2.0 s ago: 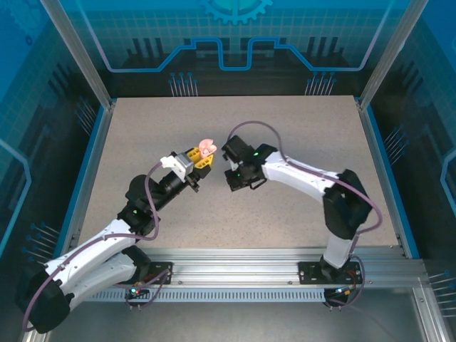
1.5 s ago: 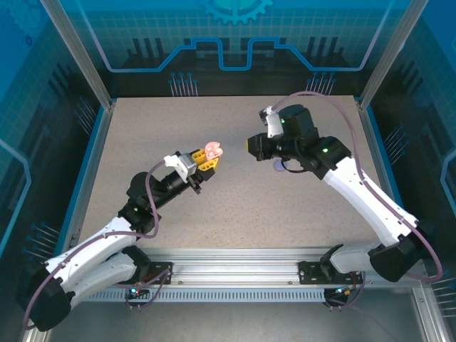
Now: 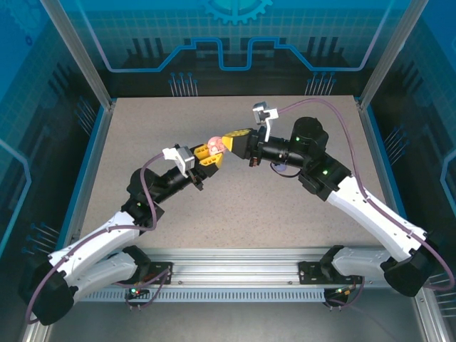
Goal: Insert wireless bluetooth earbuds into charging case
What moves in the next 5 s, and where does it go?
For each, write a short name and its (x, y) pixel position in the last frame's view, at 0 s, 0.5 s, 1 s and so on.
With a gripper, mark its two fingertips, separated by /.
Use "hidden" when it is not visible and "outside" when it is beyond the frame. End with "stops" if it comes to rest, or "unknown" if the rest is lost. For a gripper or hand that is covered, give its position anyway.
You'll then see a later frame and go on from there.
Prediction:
pink round charging case: (216, 146) (216, 146) (216, 147) (217, 146) (218, 146) (224, 150) (233, 153) (238, 157) (237, 155) (241, 156) (246, 160)
pink wireless earbud: (219, 143) (219, 144) (219, 145) (219, 145) (221, 145) (227, 149) (235, 152) hidden hidden hidden hidden
robot's left gripper: (216, 146)/(220, 150) (216, 145)/(220, 150) (217, 146)/(220, 151) (217, 146)/(221, 151) (218, 145)/(221, 149) (223, 152)/(226, 157) (234, 158)/(236, 162) (239, 157)/(241, 161) (237, 152)/(240, 156) (236, 156)/(239, 159) (248, 161)/(251, 161)
robot's right gripper: (225, 138)/(226, 137) (222, 138)/(223, 138) (223, 140)/(223, 140) (223, 144)/(227, 141) (238, 137)/(248, 132) (242, 129)/(257, 129) (232, 132)/(248, 133) (232, 142)/(247, 142) (239, 157)/(255, 156) (266, 169)/(285, 171) (276, 178)/(295, 181)

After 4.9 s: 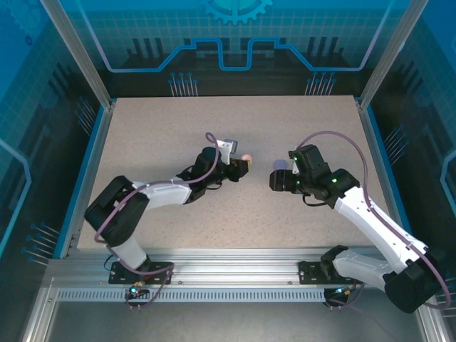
robot's left gripper: (246, 160)/(249, 161) (252, 160)/(255, 159) (247, 166)/(251, 164) (238, 164)/(250, 160) (203, 151)/(223, 144) (176, 137)/(201, 137) (153, 147)/(180, 149) (150, 157)/(176, 159) (153, 160)/(177, 163) (149, 156)/(173, 156) (150, 157)/(174, 157)
robot's right gripper: (275, 179)/(294, 182) (278, 178)/(297, 182) (281, 177)/(300, 181) (283, 175)/(302, 180) (285, 169)/(309, 175) (306, 147)/(334, 154) (314, 158)/(340, 163) (311, 160)/(337, 165) (300, 160)/(325, 160) stops

